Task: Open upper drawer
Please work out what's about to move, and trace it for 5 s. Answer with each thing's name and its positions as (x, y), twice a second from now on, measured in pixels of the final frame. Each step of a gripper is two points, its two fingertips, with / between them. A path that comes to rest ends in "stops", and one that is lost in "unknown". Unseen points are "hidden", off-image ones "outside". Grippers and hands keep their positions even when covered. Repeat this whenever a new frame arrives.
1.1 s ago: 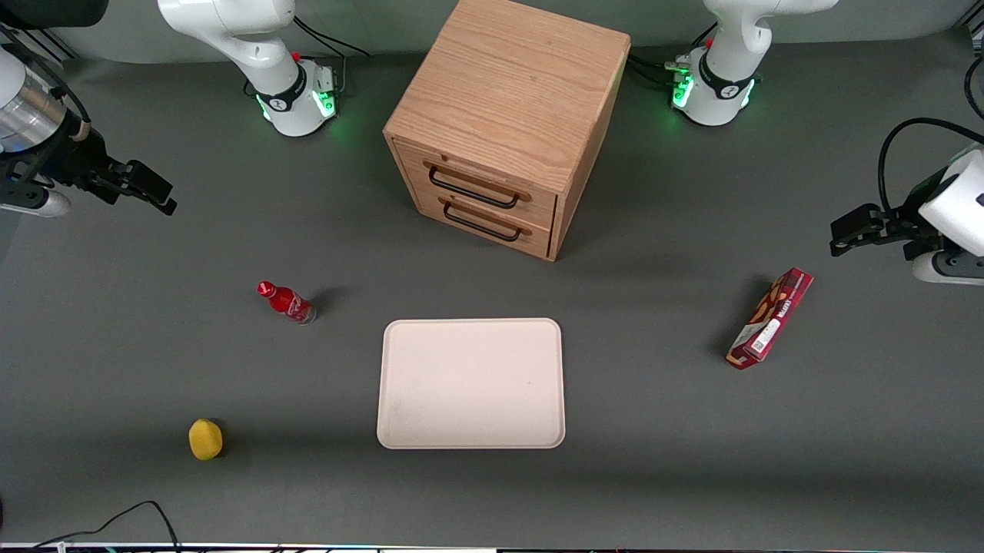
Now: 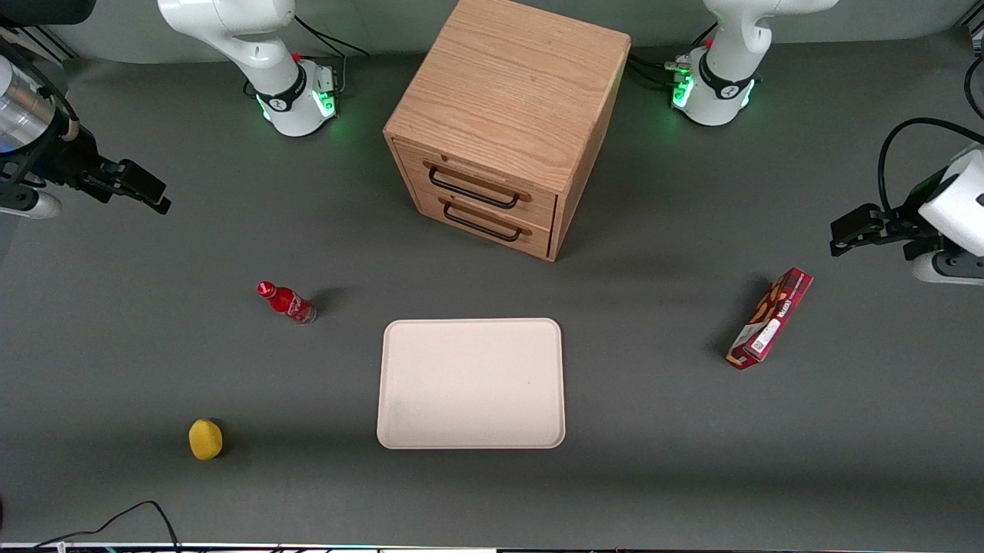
wooden upper drawer with black handle: (500, 131) (500, 131) (500, 131) (500, 131) (500, 131) (500, 131) (500, 131) (500, 131) (500, 131) (494, 144) (480, 172)
gripper: (112, 198)/(165, 209) (112, 199)/(165, 210) (116, 198)/(176, 187) (252, 203)/(284, 154) (304, 210)/(331, 160) (389, 220)/(419, 177) (429, 222)/(457, 183) (438, 216)/(466, 179) (438, 225)/(466, 189) (435, 239)/(465, 204) (411, 287)/(443, 252)

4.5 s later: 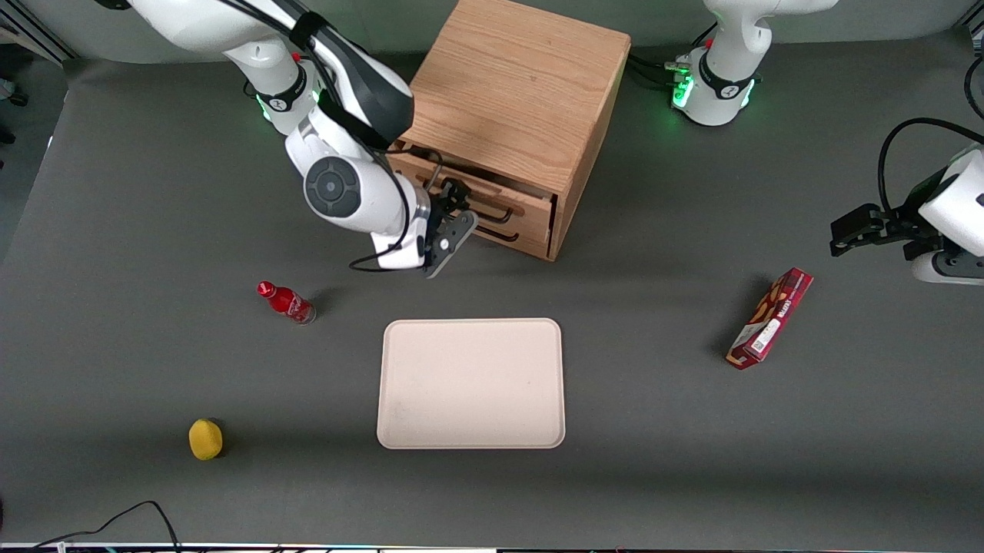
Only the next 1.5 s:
wooden upper drawer with black handle: (494, 144) (480, 174) (466, 203) (452, 232)
gripper: (435, 242)/(464, 206) (409, 289)/(441, 254) (361, 328)/(396, 291) (307, 255)/(365, 225)

